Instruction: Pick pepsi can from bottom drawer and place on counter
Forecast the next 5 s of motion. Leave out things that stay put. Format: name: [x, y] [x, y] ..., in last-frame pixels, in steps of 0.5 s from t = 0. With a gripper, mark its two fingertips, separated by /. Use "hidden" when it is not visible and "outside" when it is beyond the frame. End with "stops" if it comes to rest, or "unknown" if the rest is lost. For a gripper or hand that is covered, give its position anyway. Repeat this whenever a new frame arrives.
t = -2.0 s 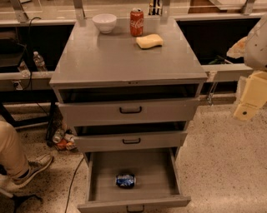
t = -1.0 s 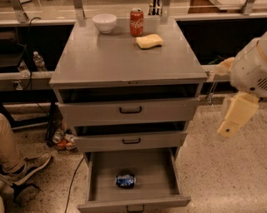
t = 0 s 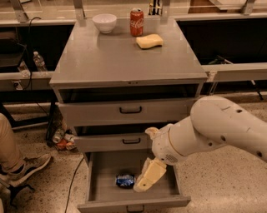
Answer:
robot gripper: [136, 190]/[146, 131] [137, 189]/[146, 133] [136, 191]/[146, 139] [135, 194]/[145, 148] [134, 197]/[144, 156] [134, 195]/[143, 157] [133, 191]/[142, 157] [132, 192]/[140, 160] [128, 191]/[137, 161] [125, 191]/[134, 162] [123, 191]/[133, 163]

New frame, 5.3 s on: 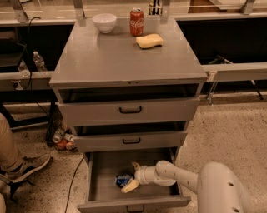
blue pepsi can: [126, 181] [126, 181] [125, 181] [124, 182] [121, 183] [121, 184] [120, 184] [120, 185] [120, 186] stops
robot gripper: [122, 191]/[132, 163] [121, 193]/[131, 166] [120, 192]/[129, 168] [119, 190]/[126, 172] [121, 185]/[123, 176] [120, 184]/[122, 176] [120, 183]/[121, 176] [119, 187]/[123, 172] [118, 192]/[125, 168] [118, 195]/[126, 166] [116, 196]/[125, 168]

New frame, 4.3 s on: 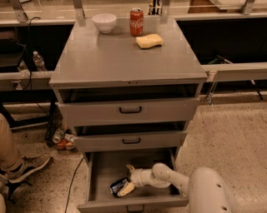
blue pepsi can: [120, 187] [121, 188] [121, 189] [120, 188] [118, 188] [120, 185] [123, 181] [127, 177] [127, 176] [135, 173] [144, 172]
robot gripper: [118, 195]/[127, 166] [117, 196]/[125, 167] [115, 197]/[123, 168] [115, 194]/[121, 174] [115, 192]/[119, 179] [116, 190]/[120, 177] [120, 187]/[123, 174] [124, 182]/[127, 170] [124, 182]/[127, 169] [132, 180]/[135, 166] [140, 180]/[144, 165]

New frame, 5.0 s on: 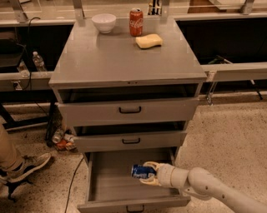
blue pepsi can: [144, 172] [147, 170] [149, 167] [155, 154] [158, 142] [161, 131] [162, 118] [160, 104] [149, 91] [131, 79] [115, 69]
robot gripper: [140, 180]/[144, 165] [142, 179]/[146, 162] [145, 175]/[149, 159] [150, 162]/[154, 146] [153, 151]/[158, 134] [155, 139]/[160, 122] [157, 127]/[162, 109] [155, 114]/[159, 95] [146, 102]/[147, 82] [131, 90]/[127, 70] [117, 79]/[110, 58]

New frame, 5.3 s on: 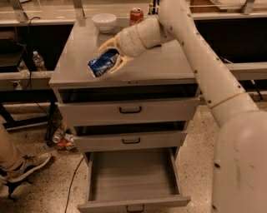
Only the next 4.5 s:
blue pepsi can: [104, 63] [96, 64] [91, 66] [90, 66] [89, 65] [94, 65] [100, 64] [99, 63] [99, 63] [101, 64]
robot gripper: [109, 72]/[98, 51] [101, 73]/[90, 54] [95, 73]/[86, 54] [95, 73]/[85, 54] [94, 72]/[84, 54] [102, 75]/[89, 43] [109, 78]/[94, 32] [112, 79]/[96, 30] [117, 82]/[102, 32] [120, 84]/[107, 35]

